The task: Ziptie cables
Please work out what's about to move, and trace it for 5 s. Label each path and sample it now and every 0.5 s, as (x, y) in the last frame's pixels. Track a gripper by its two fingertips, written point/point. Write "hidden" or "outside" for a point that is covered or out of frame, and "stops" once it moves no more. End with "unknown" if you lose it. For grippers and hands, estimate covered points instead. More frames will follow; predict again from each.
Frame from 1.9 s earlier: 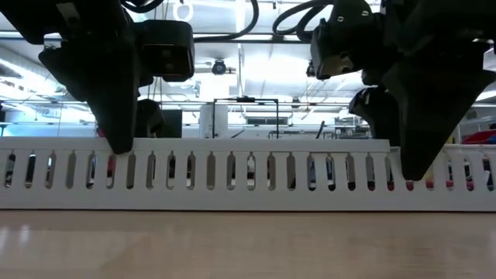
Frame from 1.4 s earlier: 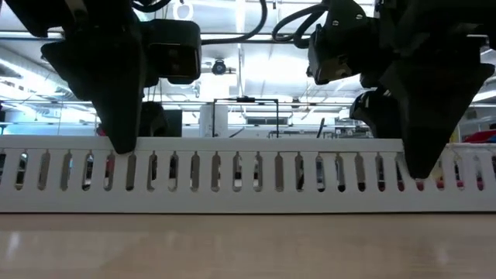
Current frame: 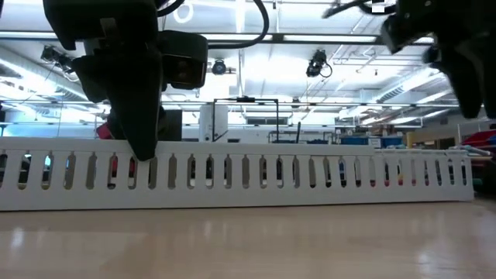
white slotted cable duct: (208, 175) (217, 175) (222, 175) (224, 174) (222, 173) (232, 174) (232, 174) (226, 174) (221, 172) (217, 171) (212, 171)
robot's left gripper: (140, 201)/(132, 190) (154, 194)/(150, 181) (162, 190)/(161, 176) (175, 185)/(179, 169) (174, 185)/(181, 168) (175, 184)/(177, 168) (175, 183)/(176, 168) (174, 183)/(175, 168) (189, 177)/(197, 155) (205, 171)/(218, 149) (209, 169)/(221, 149)
robot's right gripper: outside/(478, 117) (491, 123)/outside outside (483, 201)/(483, 201) outside (461, 191)/(461, 191) (481, 200)/(481, 200) (490, 199)/(490, 199) (469, 196)/(469, 196) (444, 192)/(444, 192) (438, 193)/(438, 193)

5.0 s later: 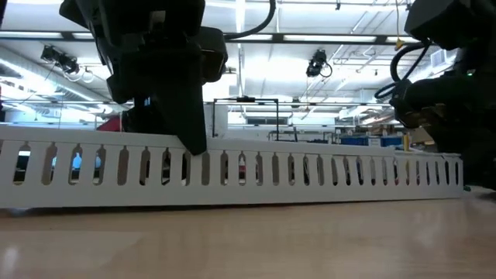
white slotted cable duct: (212, 171) (204, 173) (186, 171) (185, 171) (186, 172) (187, 172) (187, 172) (187, 172) (186, 172) (193, 173) (200, 173)
robot's left gripper: (209, 169)/(221, 149) (188, 177)/(202, 162) (178, 180)/(198, 162) (177, 181)/(198, 163) (180, 181)/(201, 163) (184, 180)/(205, 161) (186, 179)/(208, 160) (186, 179)/(208, 160) (188, 178)/(209, 159) (204, 172)/(227, 152) (191, 176)/(209, 166)
robot's right gripper: (438, 193)/(438, 193) (401, 152)/(401, 152) (403, 169)/(404, 169) (367, 162)/(367, 162) (319, 121)/(319, 121) (339, 153)/(339, 153) (359, 159)/(359, 159) (367, 164)/(367, 164) (357, 172)/(357, 172) (352, 168)/(352, 168) (351, 142)/(351, 142)

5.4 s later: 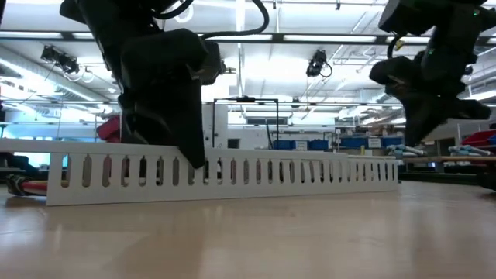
white slotted cable duct: (205, 174) (204, 174) (196, 174) (198, 173) (212, 173) (222, 173) (225, 173) (225, 173) (227, 173) (232, 173) (236, 173)
robot's left gripper: (186, 177)/(195, 173) (188, 177)/(195, 174) (192, 176)/(198, 173) (200, 175)/(205, 170) (198, 176)/(203, 173) (187, 180)/(183, 179) (182, 183)/(175, 180) (181, 184)/(174, 181) (182, 184)/(175, 180) (183, 183)/(175, 182) (191, 175)/(181, 178)
robot's right gripper: (408, 146)/(408, 146) (411, 185)/(411, 185) (400, 193)/(401, 193) (401, 197)/(401, 197) (377, 130)/(377, 130) (366, 83)/(364, 87) (384, 78)/(363, 110) (382, 135)/(356, 152) (387, 155)/(360, 166) (380, 157)/(360, 164) (378, 157)/(360, 164)

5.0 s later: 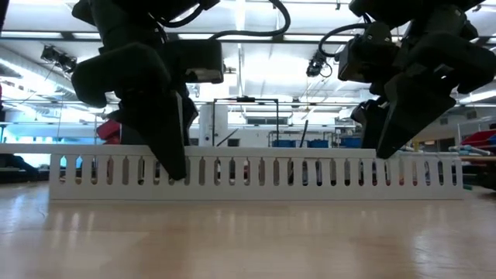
white slotted cable duct: (236, 173) (234, 172) (232, 173) (236, 173) (257, 168) (253, 171) (236, 174) stops
robot's left gripper: (191, 175)/(181, 178) (194, 174)/(183, 175) (192, 187)/(182, 187) (190, 190)/(180, 190) (216, 181)/(211, 180) (214, 182)/(214, 175) (210, 152)/(198, 125) (224, 116)/(227, 84) (252, 120)/(255, 116) (293, 72)/(293, 72) (297, 112)/(297, 112)
robot's right gripper: (378, 157)/(360, 164) (377, 156)/(361, 164) (376, 154)/(363, 163) (384, 137)/(369, 148) (412, 117)/(398, 129) (398, 116)/(392, 128) (396, 119)/(394, 130) (451, 133)/(440, 136) (464, 144)/(460, 146) (468, 180)/(468, 180) (463, 191)/(463, 191)

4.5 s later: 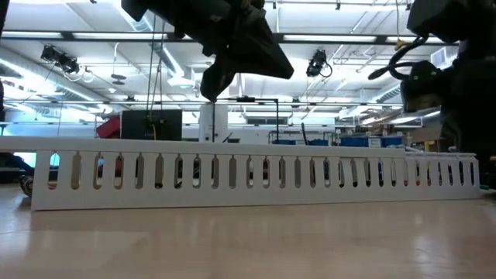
white slotted cable duct: (236, 174) (236, 174) (237, 174) (230, 174) (212, 175) (197, 176) (196, 176) (193, 177) (188, 178) stops
robot's left gripper: (293, 72)/(293, 72) (297, 112)/(297, 112) (301, 133)/(301, 133) (305, 155)/(305, 155) (336, 171)/(336, 171) (333, 172)/(333, 172) (334, 171)/(334, 171) (334, 173)/(334, 173) (346, 190)/(346, 190) (355, 194)/(355, 194) (358, 160)/(358, 160)
robot's right gripper: (468, 180)/(468, 180) (463, 191)/(463, 191) (464, 190)/(464, 190) (461, 198)/(461, 198) (436, 203)/(436, 203) (442, 171)/(442, 171) (452, 197)/(452, 197) (445, 207)/(445, 207) (442, 205)/(442, 205) (440, 204)/(440, 204) (410, 126)/(410, 126)

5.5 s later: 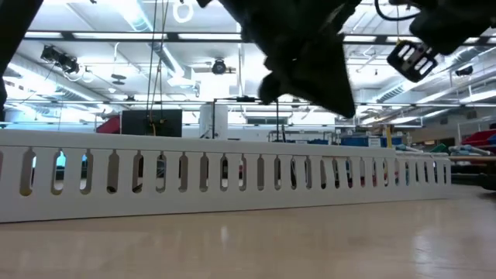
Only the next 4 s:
robot's left gripper: (357, 111)/(357, 111) (338, 111)/(338, 111) (334, 147)/(334, 147) stops
robot's right gripper: (423, 29)/(421, 32) (441, 75)/(401, 109) (408, 116)/(360, 134) (402, 153)/(359, 160) (398, 154)/(357, 160) (399, 154)/(357, 159) (405, 158)/(358, 156) (400, 160)/(355, 155) (392, 158)/(363, 156)

